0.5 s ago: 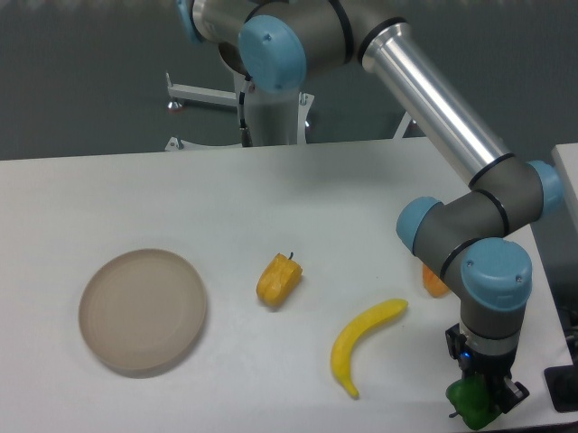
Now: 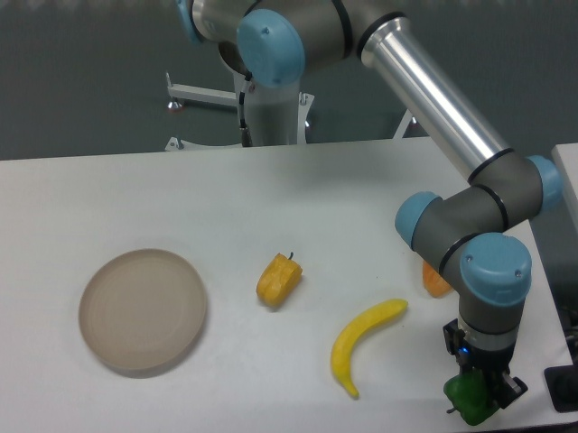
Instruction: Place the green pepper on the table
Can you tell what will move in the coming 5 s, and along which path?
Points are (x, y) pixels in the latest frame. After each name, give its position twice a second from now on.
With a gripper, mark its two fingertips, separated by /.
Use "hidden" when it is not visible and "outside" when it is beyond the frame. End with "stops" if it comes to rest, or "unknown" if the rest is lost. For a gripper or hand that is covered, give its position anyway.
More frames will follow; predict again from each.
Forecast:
green pepper: (471, 398) (432, 349) (394, 301) (368, 252) (350, 235) (337, 237) (333, 240) (329, 243) stops
gripper: (487, 399)/(472, 383) (470, 371)/(454, 355) (403, 317)/(387, 301) (383, 251)/(370, 237) (362, 237)/(352, 223) (348, 239)/(338, 225) (341, 246)/(331, 233) (338, 248)/(328, 235) stops

